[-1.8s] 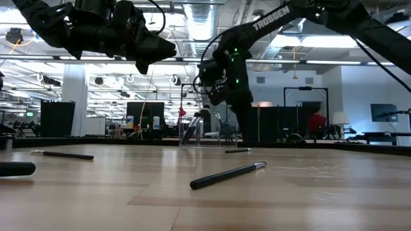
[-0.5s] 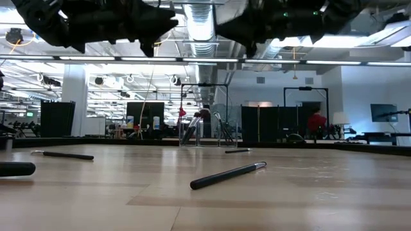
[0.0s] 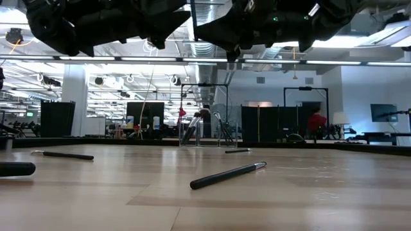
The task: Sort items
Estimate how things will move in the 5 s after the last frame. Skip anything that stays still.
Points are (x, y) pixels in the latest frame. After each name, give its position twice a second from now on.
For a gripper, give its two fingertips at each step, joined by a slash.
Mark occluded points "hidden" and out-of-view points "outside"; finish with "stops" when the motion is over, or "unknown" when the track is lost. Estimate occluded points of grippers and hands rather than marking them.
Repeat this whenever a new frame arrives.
thin black makeup brush: (193, 8) (191, 13) (191, 15) (192, 29) (192, 39) (193, 40) stops
robot's left gripper: (191, 13)/(186, 1) (195, 13)/(191, 2) (195, 9)/(193, 3) (195, 10)/(194, 8) (194, 34)/(194, 33) (196, 38)/(195, 37) (198, 33)/(198, 32) stops
robot's right gripper: (195, 32)/(195, 32) (193, 36)/(193, 37) (193, 38)/(193, 38) (193, 39)/(193, 40) (195, 35)/(194, 42) (197, 24)/(198, 35) (196, 16)/(197, 28) (195, 10)/(196, 20) (186, 13)/(187, 23) (187, 14)/(188, 20) (188, 15)/(188, 17)

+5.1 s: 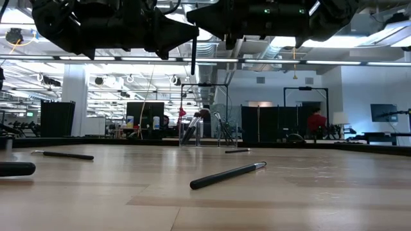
thin black makeup brush: (195, 41) (198, 49) (215, 77) (224, 103) (224, 114) (224, 124) stops
robot's left gripper: (199, 33)/(199, 32) (192, 35)/(192, 28) (178, 32)/(178, 25) (178, 33)/(178, 27) (178, 33)/(178, 27) (178, 33)/(178, 27) (178, 34)/(178, 27) (178, 34)/(178, 28) (178, 35)/(178, 28) (174, 60)/(173, 53) (172, 56)/(170, 48)
robot's right gripper: (188, 15)/(188, 16) (188, 23)/(188, 24) (212, 69)/(212, 69) (216, 95)/(216, 95) (216, 101)/(217, 101) (219, 113)/(221, 113) (221, 101)/(223, 102) (220, 94)/(222, 95) (227, 114)/(229, 115) (233, 116)/(235, 117) (241, 109)/(243, 108)

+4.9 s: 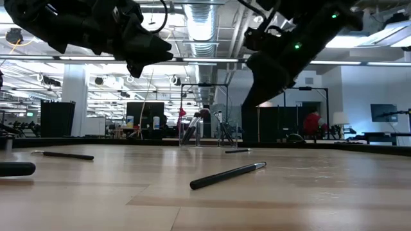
black makeup brush with silver ferrule: (62, 155) (62, 155) (62, 155) (62, 155) (62, 155) (60, 155) (77, 154) (132, 107) (145, 90) (147, 80) (139, 111)
robot's left gripper: (173, 56)/(171, 48) (138, 91)/(133, 86) (69, 93)/(54, 84) (25, 136)/outside (54, 146)/(34, 149) (41, 158)/(36, 159) (58, 155)/(57, 155) (114, 117)/(114, 117) (135, 90)/(135, 90) (138, 81)/(138, 81) (139, 79)/(139, 79)
robot's right gripper: (243, 109)/(245, 108) (223, 99)/(225, 100) (214, 82)/(215, 85) (224, 73)/(223, 78) (221, 75)/(221, 79) (216, 70)/(217, 75) (208, 64)/(209, 69) (197, 43)/(198, 46) (179, 62)/(178, 51) (158, 84)/(156, 68) (155, 82)/(154, 77)

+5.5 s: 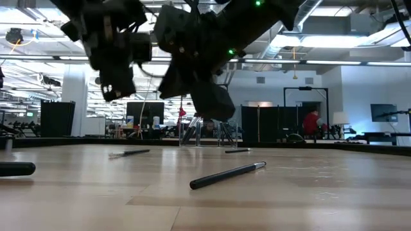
black makeup brush with silver ferrule: (129, 153) (124, 153) (121, 153) (125, 152) (127, 148) (146, 102) (147, 93) (148, 85) stops
robot's left gripper: (133, 94)/(133, 93) (130, 118)/(131, 115) (120, 156)/(125, 155) (116, 158)/(116, 159) (119, 149)/(118, 149) (140, 103)/(140, 103) (143, 93)/(143, 93) (148, 84)/(148, 84) (150, 83)/(150, 83) stops
robot's right gripper: (161, 95)/(160, 90) (200, 101)/(199, 98) (193, 93)/(192, 91) (193, 93)/(193, 91) (181, 92)/(180, 91) (178, 84)/(178, 82) (172, 71)/(167, 59) (173, 86)/(166, 71) (173, 86)/(169, 78) (171, 89)/(167, 81) (168, 84)/(168, 83)

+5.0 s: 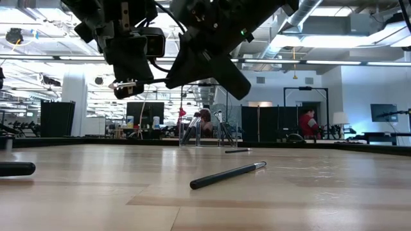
black makeup brush with silver ferrule: (147, 81) (176, 85) (193, 87) hidden hidden hidden (188, 1) (193, 22) (198, 47) (199, 60) (196, 64)
robot's left gripper: (150, 81)/(150, 81) (164, 49)/(161, 44) (176, 8)/(172, 3) (173, 4)/outside (192, 12)/outside outside outside (192, 0)/outside (207, 35)/(207, 34) (204, 40)/(204, 39) (204, 41)/(203, 40)
robot's right gripper: (168, 84)/(168, 83) (181, 92)/(181, 92) (207, 70)/(207, 70) (225, 18)/(225, 19) (191, 9)/(191, 9) (191, 10)/(191, 11) (190, 17)/(190, 17) (188, 31)/(189, 35) (188, 49)/(189, 55) (187, 49)/(188, 52) (188, 52)/(188, 52)

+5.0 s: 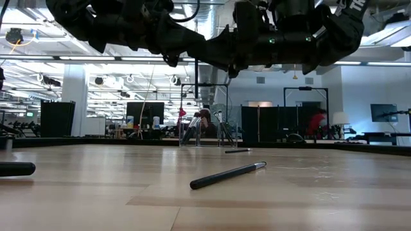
black makeup brush with silver ferrule: (196, 64) (197, 66) (214, 85) (225, 95) (231, 104) (229, 117) (220, 127) stops
robot's left gripper: (204, 41)/(203, 40) (201, 33)/(199, 23) (183, 37)/(182, 24) stops
robot's right gripper: (188, 52)/(188, 52) (190, 60)/(190, 60) (210, 83)/(210, 83) (224, 95)/(224, 95) (228, 100)/(228, 100) (223, 109)/(224, 109) (213, 120)/(214, 121) (217, 111)/(221, 113) (211, 122)/(214, 123) (217, 130)/(220, 131) (212, 134)/(215, 135)

